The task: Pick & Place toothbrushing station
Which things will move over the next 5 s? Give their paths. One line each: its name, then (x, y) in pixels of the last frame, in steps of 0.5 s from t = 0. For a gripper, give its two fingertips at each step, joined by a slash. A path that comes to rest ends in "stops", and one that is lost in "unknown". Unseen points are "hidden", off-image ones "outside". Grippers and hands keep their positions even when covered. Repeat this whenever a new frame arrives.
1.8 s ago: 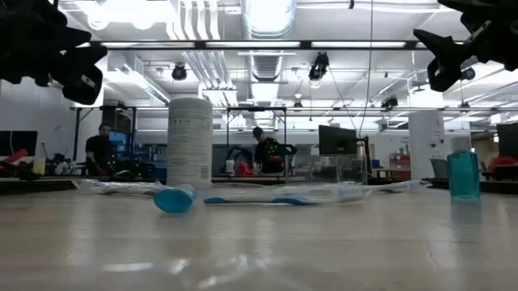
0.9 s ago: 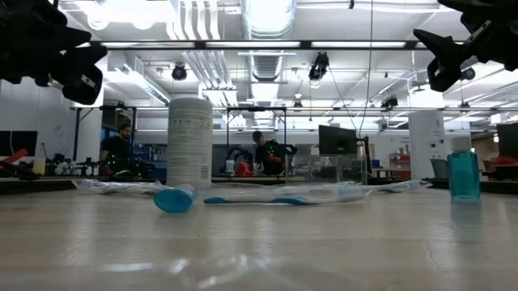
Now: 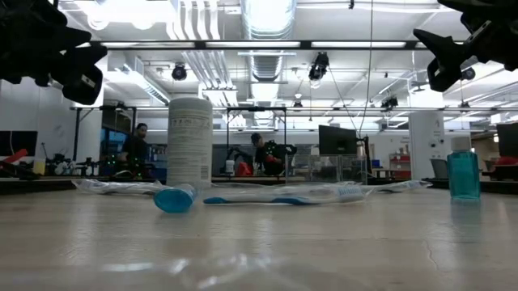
robot's right gripper: (438, 1)/(414, 31) (431, 4)/(411, 33) (431, 4)/(411, 33) (432, 0)/(411, 30) outside/(410, 30) (425, 7)/(408, 37) (427, 2)/(414, 31) (425, 14)/(425, 42) (448, 68)/(461, 82) (448, 104)/(462, 110) (456, 131)/(467, 130)

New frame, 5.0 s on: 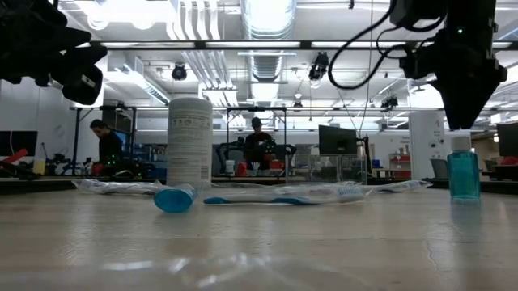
small blue mouthwash bottle: (463, 170) (463, 170) (463, 170) (463, 170) (461, 170) (439, 149) (417, 129) (383, 124) (350, 119) (321, 116) (323, 123)
robot's right gripper: (456, 131)/(467, 130) (451, 133)/(461, 133) (455, 140)/(465, 140) (458, 143)/(465, 143) (455, 144)/(459, 144) (454, 142)/(458, 143) (416, 103)/(420, 105) (369, 66)/(373, 69) (338, 85)/(342, 87) (320, 100)/(324, 101) (323, 111)/(327, 112)

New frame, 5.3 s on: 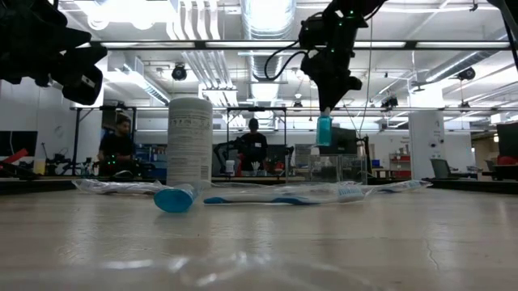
small blue mouthwash bottle: (324, 128) (321, 137) (321, 145) (322, 163) (330, 166) stops
robot's right gripper: (322, 111)/(326, 112) (319, 122)/(323, 123) (318, 130)/(322, 131) (317, 146)/(322, 147) (315, 139)/(322, 140) (319, 133)/(326, 134) (318, 111)/(322, 114) (315, 111)/(321, 113) (301, 108)/(307, 111) (296, 107)/(302, 110) (291, 106)/(297, 109)

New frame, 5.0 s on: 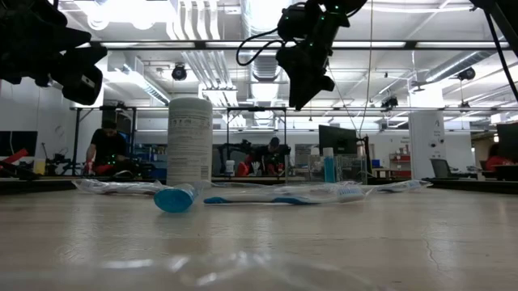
robot's right gripper: (291, 106)/(297, 109) (286, 100)/(291, 105) (279, 90)/(282, 95) (283, 72)/(286, 76) (287, 60)/(289, 63) (296, 36)/(298, 40) (369, 40)/(370, 45) (444, 11)/(443, 20) outside outside outside

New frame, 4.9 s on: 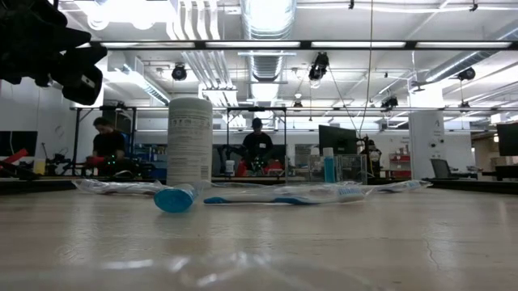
small blue mouthwash bottle: hidden hidden hidden hidden hidden hidden hidden hidden (516, 71) (443, 40) hidden
robot's right gripper: outside outside outside outside outside outside outside outside outside/(508, 84) (391, 21)/(392, 33) outside/(356, 10)

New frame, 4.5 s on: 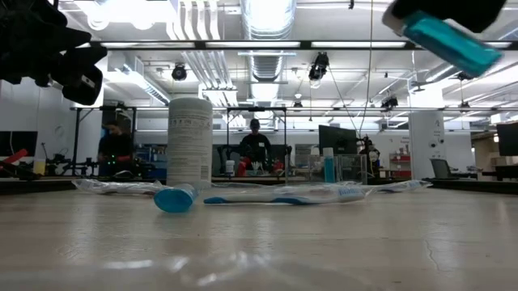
small blue mouthwash bottle: (443, 40) hidden hidden hidden (370, 2) (355, 22) (330, 54) (312, 82) (317, 94) (319, 108) (320, 124)
robot's right gripper: (391, 21)/(392, 33) outside/(356, 10) outside outside outside outside (308, 21)/(309, 28) (299, 66)/(301, 71) (308, 74)/(309, 79) (309, 103)/(310, 108) (313, 117)/(315, 121)

